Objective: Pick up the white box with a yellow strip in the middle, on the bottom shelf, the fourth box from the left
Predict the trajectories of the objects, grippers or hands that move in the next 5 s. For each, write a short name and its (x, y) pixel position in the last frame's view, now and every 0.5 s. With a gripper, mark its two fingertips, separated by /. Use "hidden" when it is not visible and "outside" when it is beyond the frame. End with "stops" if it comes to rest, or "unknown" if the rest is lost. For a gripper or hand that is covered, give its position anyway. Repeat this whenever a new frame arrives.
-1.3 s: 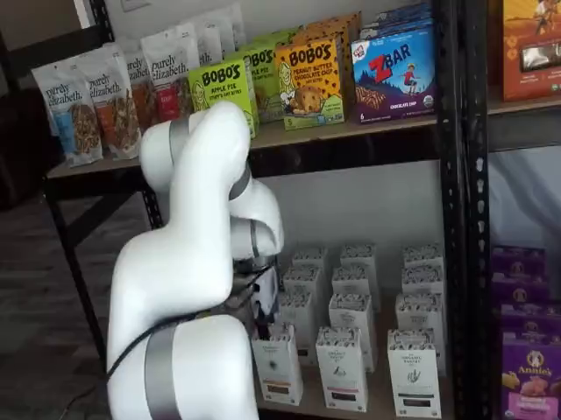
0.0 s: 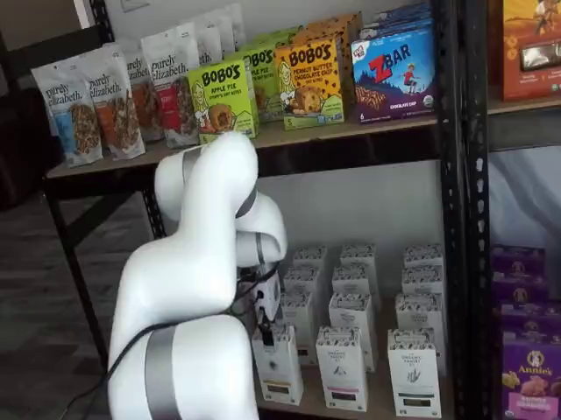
white box with yellow strip: (278, 365) (278, 365) (278, 365) (278, 365) (278, 365) (278, 365) (277, 366) (275, 367) (271, 369) (265, 372) (256, 374)
gripper: (269, 336)/(277, 312) (273, 341)/(280, 317) (275, 345)/(282, 321) (275, 347)/(282, 323) (275, 346)/(282, 327) (276, 345)/(280, 330) (274, 347)/(279, 332) (271, 350)/(276, 334) (265, 351)/(270, 334) (257, 351)/(263, 333) (243, 352)/(250, 333)

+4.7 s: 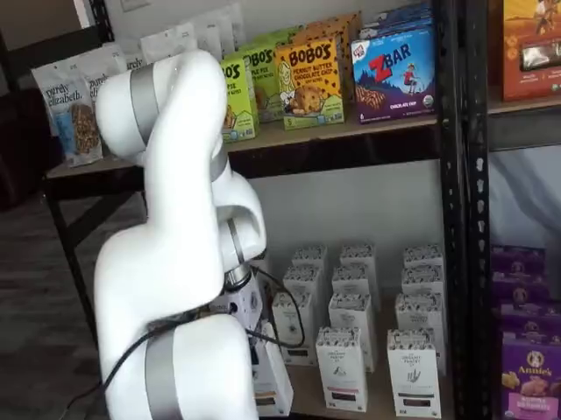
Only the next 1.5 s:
white box with yellow strip: (262, 374) (252, 375) (241, 375) (233, 376)
gripper: (253, 352)/(259, 333) (234, 351)/(241, 333) (224, 349)/(231, 332) (222, 341)/(229, 324)

